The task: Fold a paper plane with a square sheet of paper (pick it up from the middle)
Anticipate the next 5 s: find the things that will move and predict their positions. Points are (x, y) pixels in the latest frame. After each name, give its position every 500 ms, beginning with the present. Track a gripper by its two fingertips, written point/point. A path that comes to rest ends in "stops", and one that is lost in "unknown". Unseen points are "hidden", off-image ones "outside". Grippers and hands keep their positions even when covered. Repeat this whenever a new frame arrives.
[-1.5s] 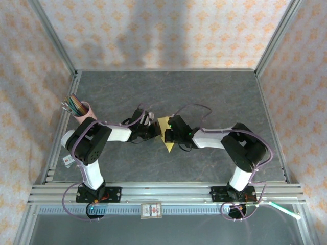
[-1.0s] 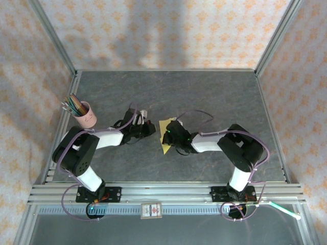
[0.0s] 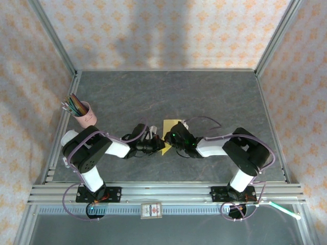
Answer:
robot's left gripper: (166, 146)/(166, 146) (166, 147)/(167, 147) (166, 147)/(167, 147) (166, 147)/(167, 146) (166, 147)/(167, 146) (166, 145)/(166, 145) (167, 138)/(170, 138) (167, 139)/(173, 142) (165, 141)/(172, 145) (164, 139)/(170, 142) (165, 139)/(169, 141)
robot's right gripper: (167, 136)/(167, 136) (173, 129)/(174, 129) (180, 136)/(185, 137) (179, 137)/(184, 139) (180, 138)/(183, 138) (182, 138)/(182, 138) (180, 137)/(180, 137) (178, 137)/(178, 137) stops

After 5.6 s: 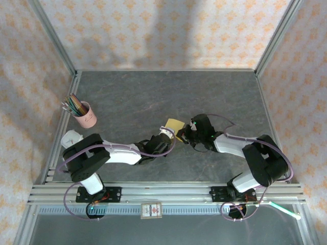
robot's left gripper: (165, 139)/(168, 141) (166, 139)/(167, 140) (167, 140)/(167, 140) (168, 141)/(168, 141) (168, 141)/(168, 141) (168, 142)/(168, 142) (172, 144)/(172, 145) stops
robot's right gripper: (176, 136)/(176, 136) (176, 136)/(176, 136) (178, 132)/(179, 133) (179, 129)/(183, 132) (176, 128)/(178, 129) (179, 127)/(179, 127) (178, 124)/(181, 125) (180, 127)/(183, 128) (181, 129)/(182, 129) stops

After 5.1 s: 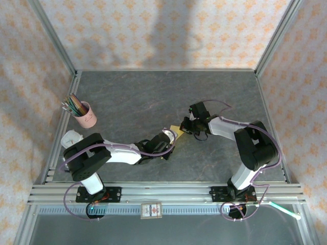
robot's right gripper: (181, 129)/(181, 129) (181, 129)/(181, 129) (182, 125)/(185, 126) (182, 122)/(185, 123) (180, 123)/(183, 124) (181, 124)/(184, 124) (181, 124)/(184, 125) (178, 133)/(179, 133) (173, 140)/(173, 140) stops

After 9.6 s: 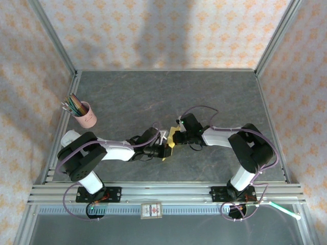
robot's right gripper: (174, 139)/(174, 139) (174, 139)/(174, 139) (174, 138)/(174, 138) (171, 137)/(171, 137) (170, 143)/(170, 143) (168, 144)/(169, 144) (171, 143)/(171, 143) (173, 139)/(173, 139) (176, 135)/(176, 135) (185, 125)/(185, 125) (178, 131)/(179, 131)

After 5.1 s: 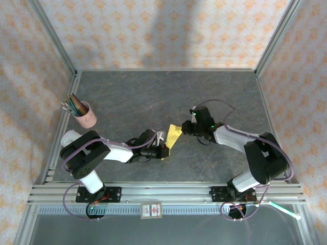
robot's left gripper: (170, 153)/(170, 153) (170, 153)/(170, 153) (170, 152)/(170, 152) (173, 145)/(174, 145) (171, 149)/(171, 149) (168, 152)/(168, 152) (166, 157)/(167, 157) (162, 159)/(162, 159) (149, 140)/(153, 139) (150, 140)/(154, 139) (157, 138)/(162, 137)
robot's right gripper: (183, 128)/(184, 128) (172, 132)/(173, 132) (171, 138)/(172, 138) (171, 137)/(172, 137) (171, 137)/(172, 137) (171, 137)/(171, 137) (171, 137)/(171, 137) (170, 136)/(171, 136) (168, 130)/(174, 130) (171, 138)/(180, 138) (179, 139)/(184, 140)

